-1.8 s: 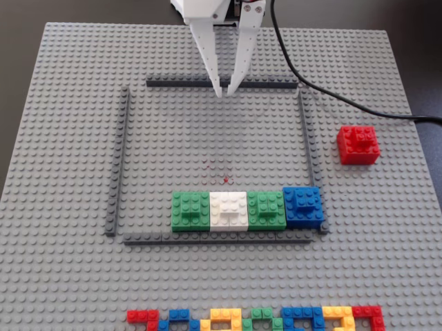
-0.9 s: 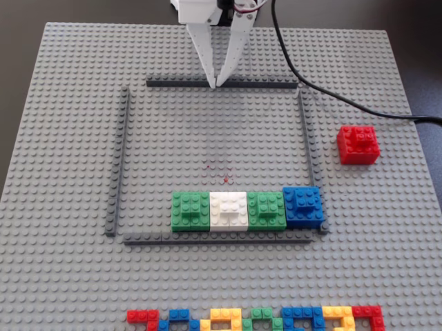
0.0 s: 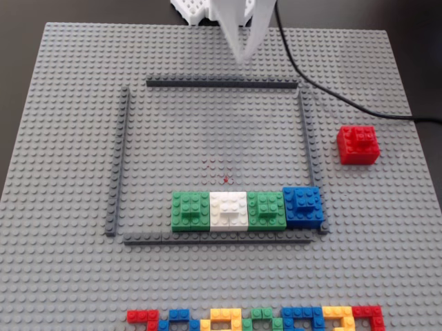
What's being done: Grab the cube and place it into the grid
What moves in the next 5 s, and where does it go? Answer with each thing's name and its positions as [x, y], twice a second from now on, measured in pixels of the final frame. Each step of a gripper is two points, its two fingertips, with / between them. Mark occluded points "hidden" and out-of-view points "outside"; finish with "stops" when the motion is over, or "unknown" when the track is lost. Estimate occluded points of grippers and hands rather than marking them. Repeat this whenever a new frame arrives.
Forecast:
red Lego cube: [358, 145] [358, 145] [358, 145] [358, 145] [358, 145] [358, 145] [361, 145] [366, 147] [365, 147] [376, 122] [345, 103]
white robot gripper: [239, 62]/[245, 59] [282, 42]/[288, 39] [325, 35]/[331, 31] [361, 74]/[374, 69] [358, 103]/[401, 102] [354, 124]/[409, 124] [357, 135]/[409, 134] [360, 141]/[391, 138] [359, 141]/[384, 138] [368, 114]/[393, 109] [333, 92]/[361, 85]

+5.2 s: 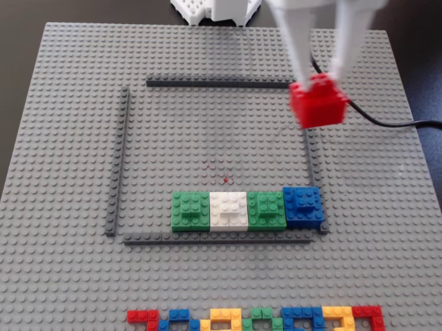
red Lego cube: [318, 102] [205, 118] [154, 153] [148, 186] [146, 201] [147, 208] [153, 210] stops
white robot gripper: [305, 90]/[335, 82] [192, 104]/[222, 102] [140, 139]/[170, 140] [134, 174]/[162, 175] [133, 190]/[161, 191] [133, 196]/[162, 198] [139, 199]/[168, 201] [138, 203]/[167, 205] [137, 207]/[166, 208] [135, 207]/[169, 209] [133, 208]/[171, 210]

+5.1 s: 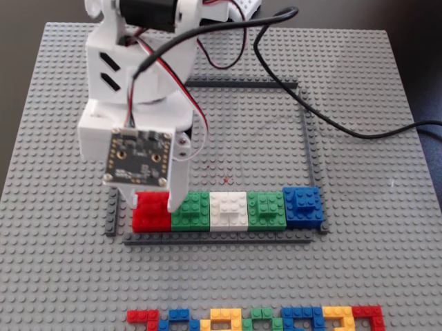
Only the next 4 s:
white robot gripper: [133, 208]/[172, 210] [128, 200]/[164, 203] outside outside outside outside [222, 70]/[229, 67] [221, 78]/[228, 75] [221, 89]/[227, 86]

